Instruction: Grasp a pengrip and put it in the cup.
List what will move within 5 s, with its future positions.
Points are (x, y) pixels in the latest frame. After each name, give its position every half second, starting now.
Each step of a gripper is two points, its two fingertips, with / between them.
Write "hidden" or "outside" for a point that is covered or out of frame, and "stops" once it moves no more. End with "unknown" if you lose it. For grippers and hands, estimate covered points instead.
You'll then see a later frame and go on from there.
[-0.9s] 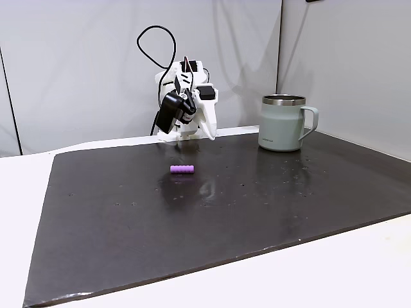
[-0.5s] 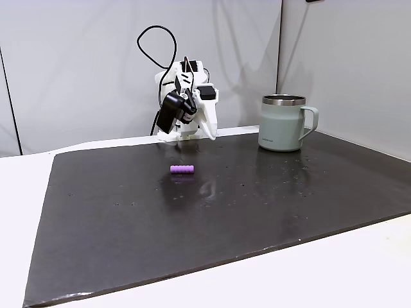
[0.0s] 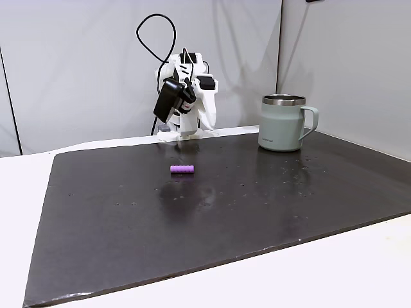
purple pen grip: (182, 169) (182, 169) (182, 169) (182, 169) (182, 169) (182, 169) (184, 165) (204, 127) (258, 81) (282, 80) hidden
white robot gripper: (213, 130)/(209, 129) (212, 124)/(209, 124) (204, 140)/(201, 138) (191, 149)/(190, 147) (186, 161)/(186, 154) (182, 171)/(184, 162) (183, 168)/(184, 163) (205, 130)/(203, 128) (261, 83)/(256, 83) (285, 81)/(279, 83) (308, 74)/(281, 83)

